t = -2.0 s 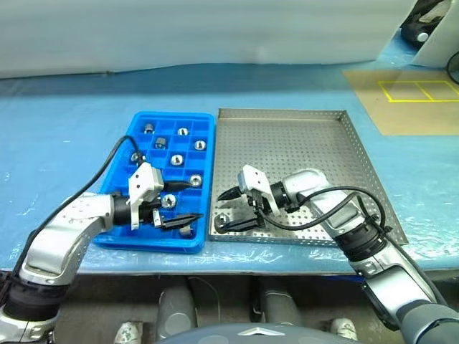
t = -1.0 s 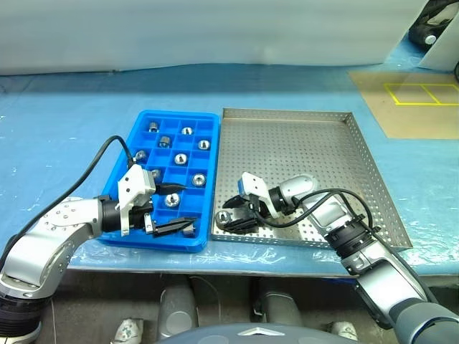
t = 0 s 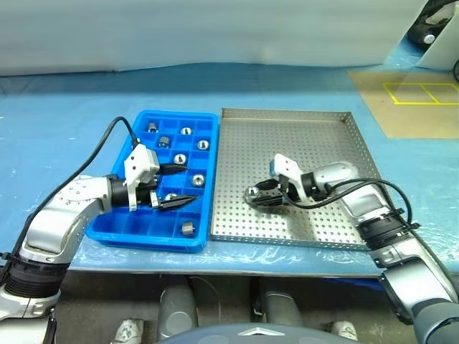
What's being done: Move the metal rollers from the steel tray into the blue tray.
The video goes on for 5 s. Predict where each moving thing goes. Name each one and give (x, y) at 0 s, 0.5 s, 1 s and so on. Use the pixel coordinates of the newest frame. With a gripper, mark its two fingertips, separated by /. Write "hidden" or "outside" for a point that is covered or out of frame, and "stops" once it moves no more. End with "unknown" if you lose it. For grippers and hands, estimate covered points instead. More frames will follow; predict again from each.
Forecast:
metal roller: (252, 194) (229, 169) (171, 178) (149, 211) (156, 215) (151, 217) (146, 218) (145, 219) (144, 219) (136, 224) (136, 224)
left gripper: (189, 168)/(199, 196) (157, 153)/(169, 180) (103, 166)/(124, 192) (102, 172)/(128, 198) (117, 166)/(140, 193) (150, 155)/(168, 181) (182, 148)/(196, 173) (199, 146)/(212, 170) (200, 140)/(214, 162) (204, 128)/(222, 148) (207, 134)/(223, 154)
right gripper: (252, 187)/(251, 202) (230, 161)/(227, 178) (172, 169)/(174, 188) (149, 201)/(153, 220) (148, 190)/(153, 223) (198, 156)/(194, 184) (242, 135)/(230, 160) (260, 139)/(245, 162) (275, 143)/(257, 163) (290, 133)/(268, 149) (285, 135)/(264, 153)

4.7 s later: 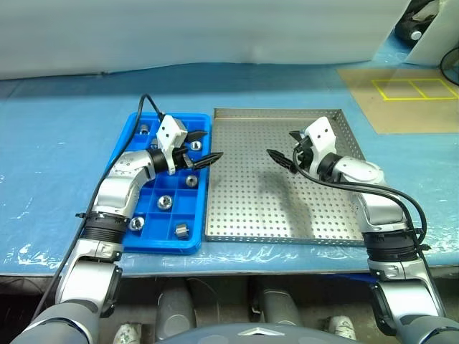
left gripper: (208, 133)/(224, 153) (206, 134)/(222, 154) (201, 135)/(216, 156) (199, 135)/(212, 157) (198, 133)/(211, 155) (194, 134)/(208, 155) (189, 136)/(202, 157) (186, 138)/(200, 159) stops
right gripper: (288, 133)/(266, 150) (282, 137)/(262, 155) (278, 141)/(258, 159) (275, 144)/(254, 162) (271, 145)/(250, 163) (265, 144)/(246, 163) (255, 145)/(238, 165) (252, 147)/(236, 167) stops

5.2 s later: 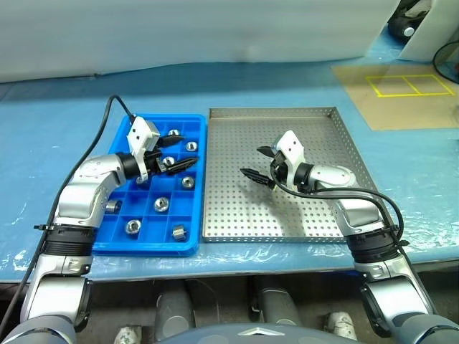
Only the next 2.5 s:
right gripper: (256, 149)/(240, 169) (261, 150)/(243, 171) (265, 148)/(248, 169) (269, 143)/(252, 163) (268, 139)/(250, 158) (265, 139)/(247, 159)

